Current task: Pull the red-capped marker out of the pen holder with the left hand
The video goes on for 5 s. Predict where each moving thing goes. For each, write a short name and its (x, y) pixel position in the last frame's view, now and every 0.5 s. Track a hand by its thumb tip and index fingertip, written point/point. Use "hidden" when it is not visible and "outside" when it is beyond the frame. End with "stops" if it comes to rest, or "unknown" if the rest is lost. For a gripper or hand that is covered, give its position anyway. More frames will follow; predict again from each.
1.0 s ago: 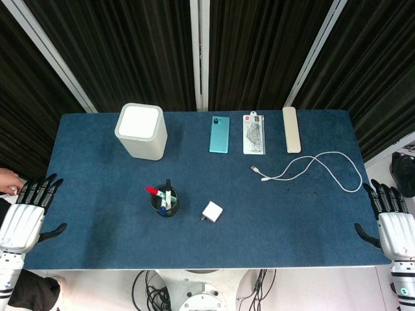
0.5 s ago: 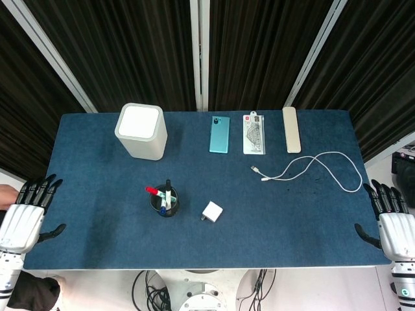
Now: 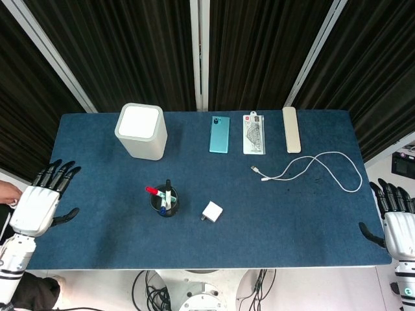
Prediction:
red-capped marker: (161, 194) (161, 194) (161, 194) (161, 194) (161, 194) (161, 194) (161, 193) (159, 191) (144, 180) (129, 173) (124, 177)
left robot hand: (78, 209)/(80, 167) (124, 201)/(135, 167) (146, 201)/(157, 178) (152, 196)/(157, 183) (152, 195)/(156, 185) (152, 194)/(155, 186) (151, 193)/(154, 186) (149, 192)/(151, 185) (133, 183)/(134, 175) (120, 176)/(120, 168) (116, 178)/(119, 163)
right robot hand: (361, 223)/(370, 183) (364, 221)/(376, 180) (363, 223)/(376, 181) (365, 224)/(377, 183) (366, 224)/(379, 182) (366, 223)/(379, 183) (366, 223)/(379, 183) (366, 223)/(380, 182) (365, 223)/(378, 182) stops
human hand: (14, 201)/(21, 199) (9, 189)/(13, 192) (5, 233)/(11, 232) outside outside outside outside outside outside outside outside

